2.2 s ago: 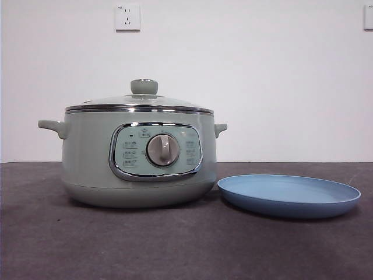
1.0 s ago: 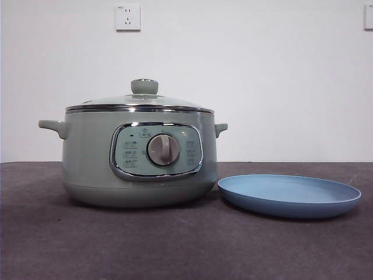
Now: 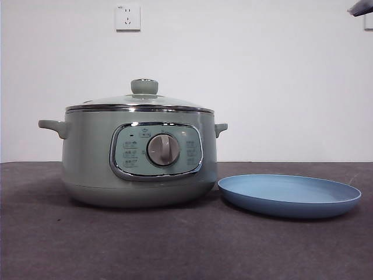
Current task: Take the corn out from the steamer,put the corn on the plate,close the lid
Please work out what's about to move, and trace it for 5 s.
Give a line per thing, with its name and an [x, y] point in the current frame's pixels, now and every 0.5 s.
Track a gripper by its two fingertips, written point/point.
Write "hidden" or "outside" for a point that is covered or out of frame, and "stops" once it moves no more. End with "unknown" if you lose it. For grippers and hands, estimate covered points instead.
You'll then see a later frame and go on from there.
glass lid with knob: [140, 100] [140, 100] [140, 100] [140, 100] [140, 100] [139, 94] [128, 58] [83, 2] hidden hidden hidden
left gripper: outside [98, 13]/[133, 1] [120, 60]/[156, 48] [132, 95]/[167, 92] [137, 95]/[163, 94] [140, 87]/[160, 86] [134, 52]/[154, 48] outside outside outside outside
right gripper: [348, 10]/[354, 15] [348, 11]/[354, 16] [350, 13]/[356, 17] [352, 15]/[358, 19] [352, 15]/[358, 20] [352, 16]/[358, 21] [341, 15]/[350, 23] [256, 3]/[286, 31] [162, 32]/[207, 66] [128, 124]/[169, 139] [133, 148]/[155, 152]

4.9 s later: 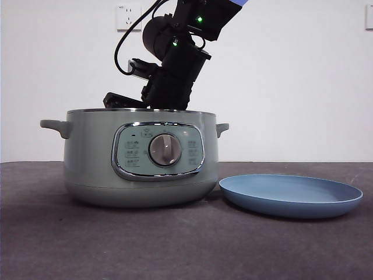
glass lid with knob: hidden hidden hidden hidden hidden hidden [107, 26] [137, 75] [140, 97] [140, 100] [140, 100]
yellow corn cob: hidden hidden [252, 15] [289, 134] [292, 189] stops
left gripper: outside outside outside outside outside outside outside [137, 62]/[157, 59] [141, 90]/[161, 88] [142, 95]/[162, 93] [136, 94]/[162, 92]
right gripper: [133, 150]/[157, 155] [135, 141]/[152, 143] [228, 15]/[246, 9] [263, 129]/[282, 126] [264, 176]/[291, 176] [264, 112]/[312, 126] [297, 14]/[353, 40] outside outside outside outside

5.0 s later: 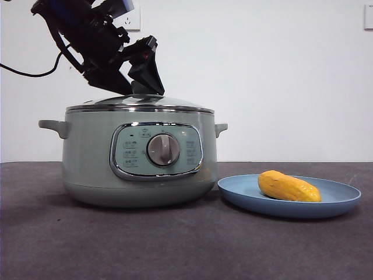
left gripper: [137, 95]/[163, 94] [119, 61]/[155, 51] outside outside outside outside outside outside outside outside outside

